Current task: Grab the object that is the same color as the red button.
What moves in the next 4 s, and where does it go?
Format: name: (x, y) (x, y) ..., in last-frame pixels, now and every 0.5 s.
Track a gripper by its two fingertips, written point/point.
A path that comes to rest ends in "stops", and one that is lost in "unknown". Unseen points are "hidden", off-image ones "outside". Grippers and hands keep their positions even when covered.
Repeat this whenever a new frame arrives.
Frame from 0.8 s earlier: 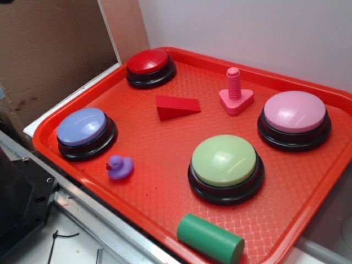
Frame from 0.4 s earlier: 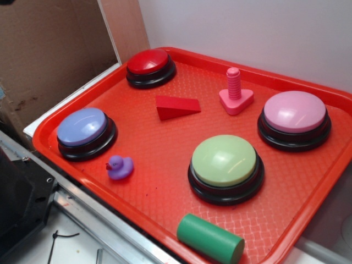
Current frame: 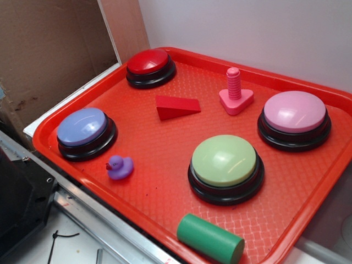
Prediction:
robot's right gripper: outside outside (131, 36)/(149, 59) (129, 39)/(146, 62) (122, 33)/(140, 52) (140, 61)/(157, 79) (152, 79)/(168, 100) (152, 106)/(166, 127) (151, 111)/(163, 129)

